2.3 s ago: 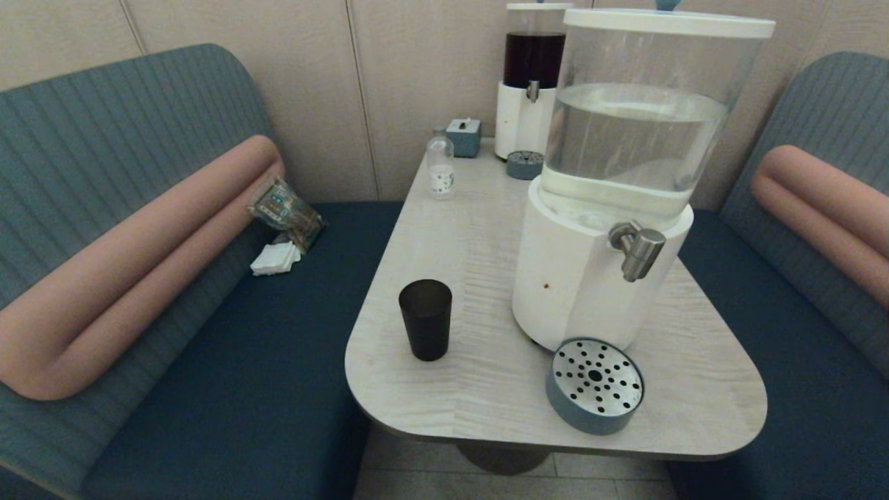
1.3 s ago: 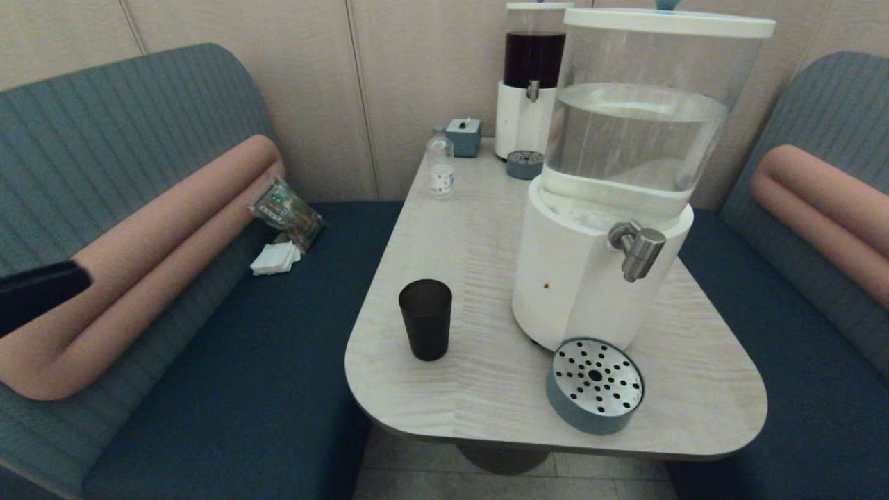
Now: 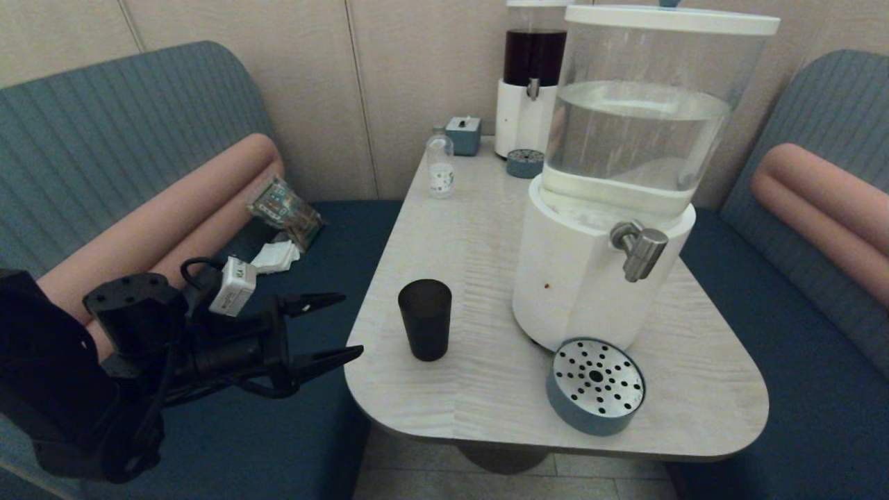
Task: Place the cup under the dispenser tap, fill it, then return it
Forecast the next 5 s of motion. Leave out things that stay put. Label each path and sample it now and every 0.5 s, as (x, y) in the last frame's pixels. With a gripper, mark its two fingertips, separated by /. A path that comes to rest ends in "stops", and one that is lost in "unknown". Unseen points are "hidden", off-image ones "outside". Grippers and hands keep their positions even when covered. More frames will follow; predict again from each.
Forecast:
black plastic cup: (426, 319) (426, 319) (426, 319) (428, 317) (430, 314) (457, 324) (487, 335) (529, 337) (568, 330) (587, 338) (594, 341)
robot's left gripper: (341, 293)/(358, 343) (376, 300)/(391, 348) (396, 293)/(413, 337) (413, 289)/(432, 331) (429, 284)/(451, 326) (435, 295)/(449, 320) (455, 302)/(468, 332) (535, 306)/(556, 348) (568, 302)/(590, 341) (591, 312)/(613, 349) (594, 312)/(615, 347)

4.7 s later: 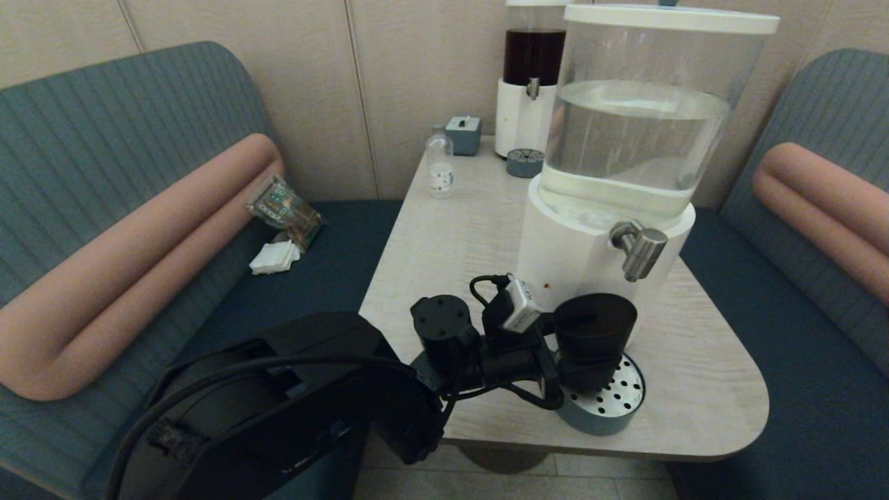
black plastic cup: (593, 342) (596, 340) (613, 339) stops
robot's left gripper: (592, 314)/(614, 349) (594, 313)/(615, 347) (588, 311)/(618, 359) (585, 306)/(621, 361) (575, 318)/(613, 378) (546, 349)/(587, 422) (480, 338)/(508, 386) (129, 232)/(130, 233) outside outside outside

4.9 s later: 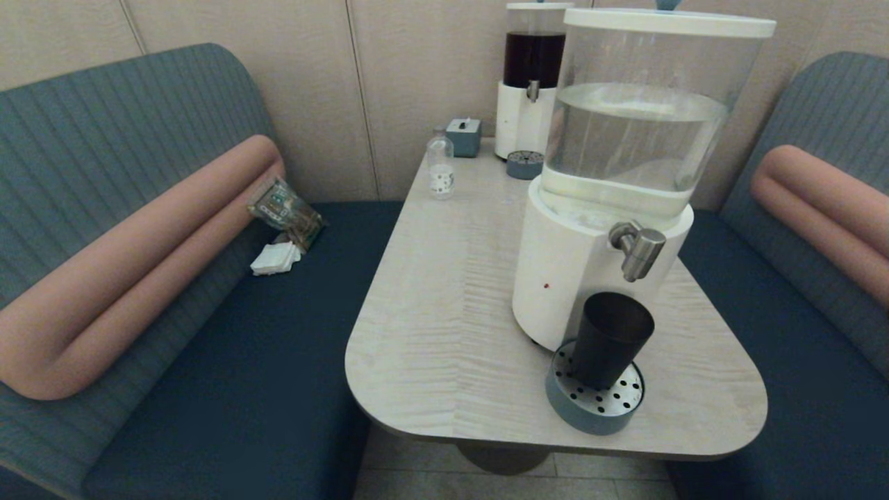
robot's right gripper: outside outside outside (840, 213)/(841, 213) (776, 229)/(777, 229) (722, 216)/(723, 216) (679, 222)/(681, 222) (671, 223)/(673, 223) (659, 223)/(660, 223) (651, 224)/(652, 224) (637, 224)/(638, 224)

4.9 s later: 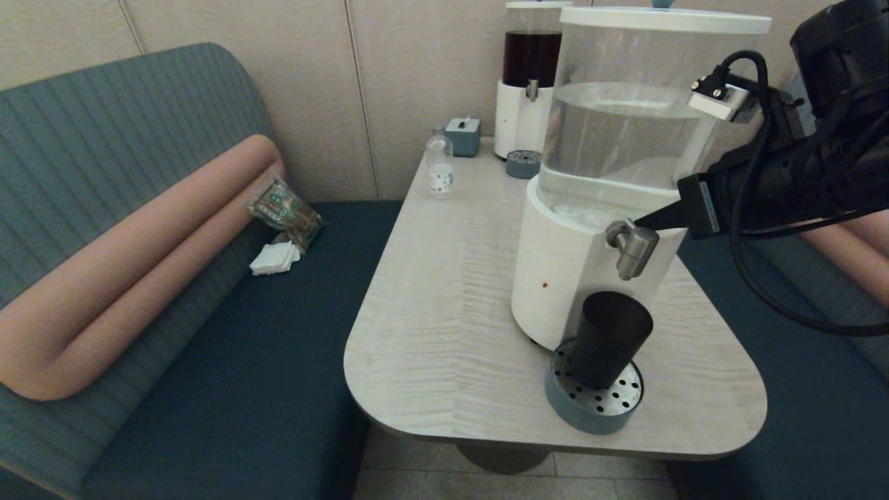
robot's right gripper: (639, 226)/(640, 226) (631, 224)/(633, 224) (629, 218)/(631, 218) (659, 204)/(660, 204) (742, 207)/(743, 207) outside outside outside outside outside outside

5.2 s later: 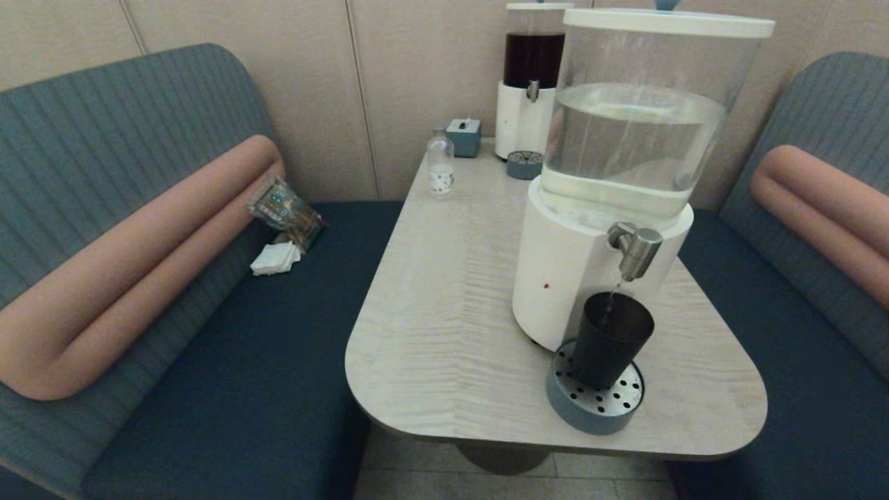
robot's left gripper: outside outside outside outside (275, 150)/(276, 152) (462, 155)/(463, 156) (532, 196)/(533, 198) (546, 214)/(547, 216) (571, 210)/(571, 212) (585, 226)/(585, 228) (600, 223)/(600, 225)

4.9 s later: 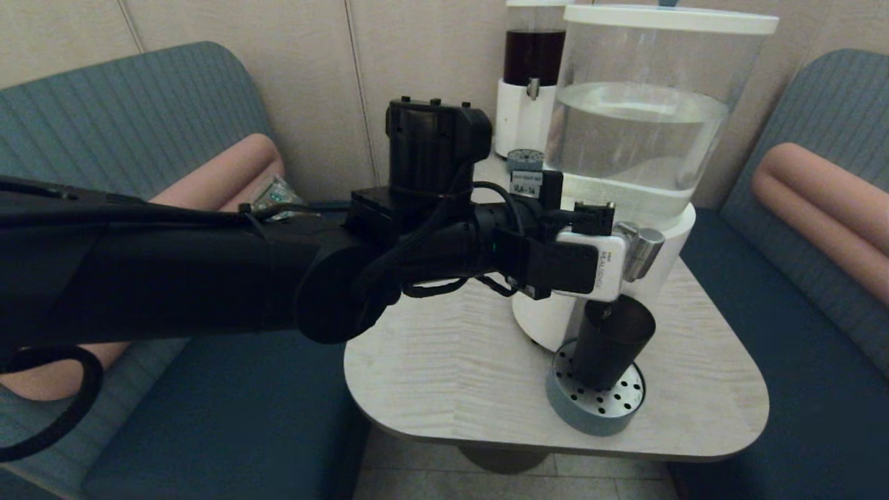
robot's left gripper: (596, 220)/(596, 222) (617, 235)/(616, 237) (620, 232)/(619, 234) (622, 230)/(622, 231) (625, 227)/(625, 229) (628, 224)/(628, 226) (633, 221)/(633, 223) (636, 218)/(636, 220) (608, 159)/(608, 161) (440, 152)/(441, 155) (295, 180)/(295, 181)

